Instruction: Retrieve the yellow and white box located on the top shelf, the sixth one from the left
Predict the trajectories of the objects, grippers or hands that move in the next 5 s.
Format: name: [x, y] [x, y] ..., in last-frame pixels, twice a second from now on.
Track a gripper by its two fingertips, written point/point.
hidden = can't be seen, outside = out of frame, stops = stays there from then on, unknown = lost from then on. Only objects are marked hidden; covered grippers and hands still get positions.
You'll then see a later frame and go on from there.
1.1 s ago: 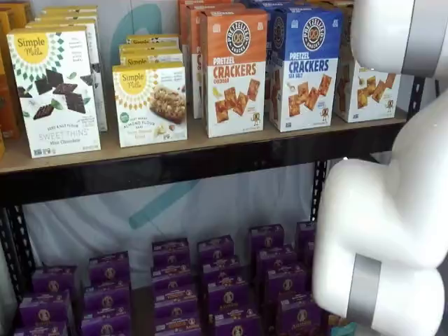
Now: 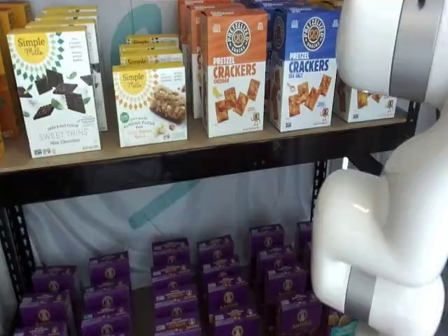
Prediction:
yellow and white pretzel crackers box: [370, 62] [370, 62] [370, 62] [370, 62] [370, 62] [371, 62] [372, 62] [373, 62] [374, 62] [377, 60] [384, 63]
robot gripper: [375, 85]/[438, 82] [369, 70]/[429, 67] [363, 58]/[420, 55] [359, 52]/[415, 49] [358, 51]/[412, 48] [358, 51]/[409, 49] [358, 52]/[406, 49] [359, 52]/[404, 50] [359, 51]/[404, 49] [362, 50]/[408, 48] [368, 54]/[418, 51]

